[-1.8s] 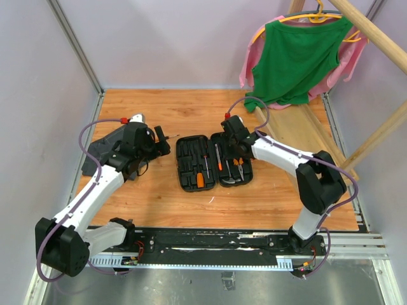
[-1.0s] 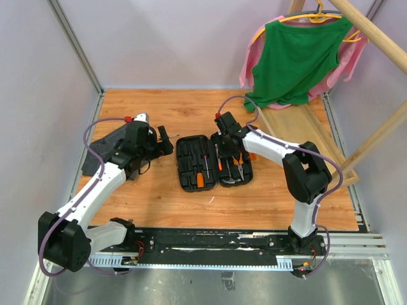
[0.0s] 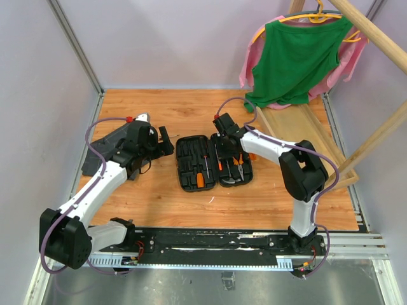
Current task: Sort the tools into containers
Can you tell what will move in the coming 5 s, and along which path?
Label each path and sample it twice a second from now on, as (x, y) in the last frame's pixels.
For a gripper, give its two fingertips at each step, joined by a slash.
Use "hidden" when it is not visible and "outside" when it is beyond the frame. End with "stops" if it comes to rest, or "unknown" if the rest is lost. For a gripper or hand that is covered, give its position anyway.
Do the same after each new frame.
black tool case: (214, 162) (215, 162) (216, 162) (216, 162) (216, 162) (216, 162) (220, 162) stops
robot's left gripper: (152, 152)/(172, 147) (152, 153)/(172, 147) (151, 152)/(171, 146) (148, 151)/(169, 145) (152, 148)/(172, 142) (166, 158)/(184, 152) (181, 162)/(199, 157) (180, 145)/(199, 143) (162, 135)/(183, 136) (154, 136)/(174, 138) (154, 138)/(172, 140)
robot's right gripper: (220, 158)/(221, 158) (221, 159)/(221, 159) (222, 156)/(225, 156) (228, 156)/(235, 155) (232, 165)/(242, 162) (233, 165)/(244, 162) (232, 167)/(244, 164) (235, 169)/(247, 166) (235, 170)/(248, 167) (236, 172)/(248, 168) (234, 175)/(246, 172)

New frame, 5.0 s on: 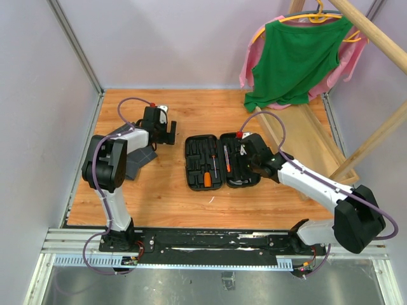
small orange and black screwdriver: (165, 139) (165, 139) (165, 138) (167, 140) (172, 142) (175, 142) (185, 138) (195, 134) (202, 135) (208, 136) (212, 139)
robot's left gripper: (154, 138)/(172, 140) (156, 136)/(172, 138) (161, 137)/(170, 138) (168, 138)/(171, 139) (173, 140)/(175, 140) (177, 138)/(179, 138) (186, 130)/(189, 131) (195, 132)/(197, 133) (202, 132)/(204, 133) (208, 134)/(210, 134) (212, 137)/(213, 138)
robot's right gripper: (234, 175)/(246, 172) (233, 176)/(245, 172) (233, 176)/(245, 172) (234, 176)/(246, 173) (234, 176)/(246, 173) (235, 169)/(248, 167) (234, 162)/(251, 159) (221, 155)/(236, 150) (211, 150)/(222, 145) (207, 152)/(215, 148) (206, 151)/(211, 149)

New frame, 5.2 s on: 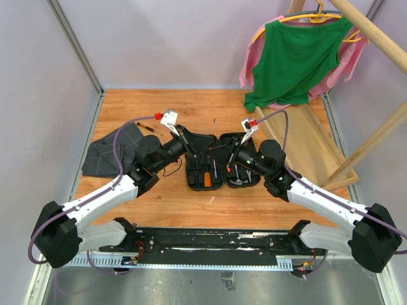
small orange and black screwdriver: (212, 139) (221, 136) (232, 131) (228, 146) (222, 160) (217, 163) (214, 161) (211, 162) (210, 162) (209, 160) (207, 159)
robot's left gripper: (212, 138)/(213, 138) (210, 138)/(213, 139) (199, 140)/(206, 142) (190, 142)/(201, 144) (186, 146)/(199, 149) (186, 148)/(201, 153) (193, 153)/(207, 161) (203, 156)/(213, 162) (208, 158)/(214, 162) (210, 160)/(212, 161) (209, 159)/(211, 160)
robot's right gripper: (207, 151)/(209, 150) (209, 151)/(210, 151) (227, 141)/(228, 141) (229, 145)/(230, 144) (222, 163)/(222, 161) (220, 157)/(220, 156) (220, 152)/(219, 151) (213, 155)/(213, 154) (212, 153)/(212, 152) (213, 150)/(212, 149) (217, 154)/(214, 149)

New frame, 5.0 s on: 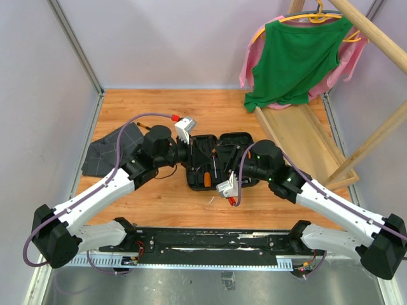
small orange and black screwdriver: (207, 159) (206, 153) (205, 147) (204, 145) (204, 145) (204, 144) (205, 144) (212, 145) (232, 150) (240, 157) (241, 159)
robot's left gripper: (209, 159)/(211, 160) (206, 154)/(208, 155) (204, 151)/(206, 152) (203, 151)/(205, 151) (203, 150)/(204, 150) (204, 148)/(205, 149) (205, 149)/(206, 150) (199, 147)/(208, 151) (182, 152)/(199, 153) (182, 162)/(198, 160) (186, 163)/(200, 162)
robot's right gripper: (217, 154)/(214, 149) (221, 160)/(223, 149) (220, 154)/(230, 142) (218, 153)/(231, 145) (220, 136)/(229, 137) (209, 135)/(214, 138) (206, 135)/(207, 136) (211, 134)/(212, 135) (231, 137)/(233, 138) (240, 144)/(242, 144) (240, 146)/(242, 147)

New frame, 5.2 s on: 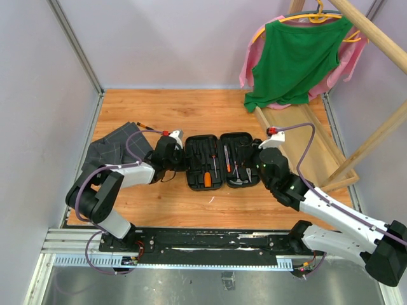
black tool case: (223, 161) (227, 163) (232, 164) stops
small orange and black screwdriver: (241, 159) (239, 159) (234, 159) (222, 157) (212, 157) (210, 156) stops
robot's left gripper: (188, 165)/(201, 164) (197, 171)/(211, 171) (186, 164)/(200, 164) (167, 162)/(182, 159) (164, 165)/(179, 162) stops
robot's right gripper: (240, 147)/(242, 147) (244, 149)/(246, 149) (239, 148)/(241, 148) (216, 143)/(218, 142) (207, 150)/(209, 149) (206, 150)/(207, 149) (203, 148)/(205, 147) (203, 148)/(207, 147) (206, 147)/(210, 146) stops

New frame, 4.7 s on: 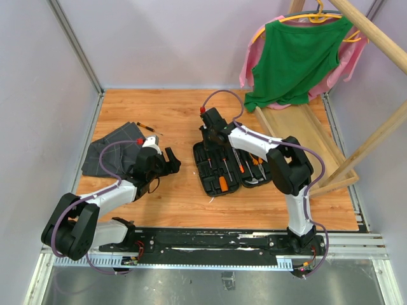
robot's right gripper: (206, 148)/(208, 147) (207, 149)/(208, 149) (207, 149)/(209, 149) (206, 149)/(208, 149) (203, 148)/(207, 147) (207, 147)/(211, 147) (207, 152)/(210, 151) (207, 155)/(209, 155) stops

